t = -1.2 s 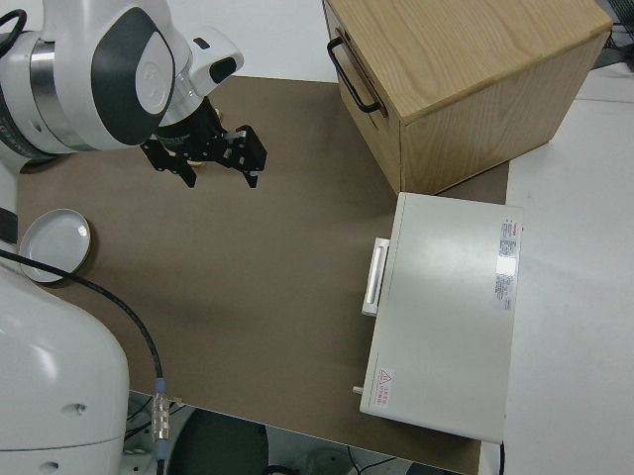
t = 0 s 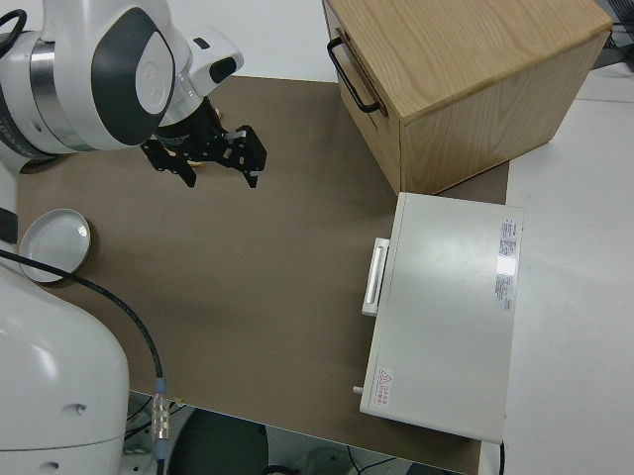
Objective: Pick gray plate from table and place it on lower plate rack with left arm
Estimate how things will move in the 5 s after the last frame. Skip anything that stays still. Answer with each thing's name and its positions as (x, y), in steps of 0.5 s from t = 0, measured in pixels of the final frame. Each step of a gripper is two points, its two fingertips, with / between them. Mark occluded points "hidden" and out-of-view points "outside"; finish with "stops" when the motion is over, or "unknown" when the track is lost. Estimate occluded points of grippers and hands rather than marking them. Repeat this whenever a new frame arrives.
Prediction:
gray plate: (54, 245) (54, 245) (54, 245) (54, 245) (55, 245) (55, 243) (55, 241) (52, 237) (32, 226) (17, 218) hidden
left gripper: outside outside outside outside (33, 250)/(12, 257) (31, 247)/(15, 253) (28, 245)/(18, 249) (26, 242)/(21, 245) outside outside outside

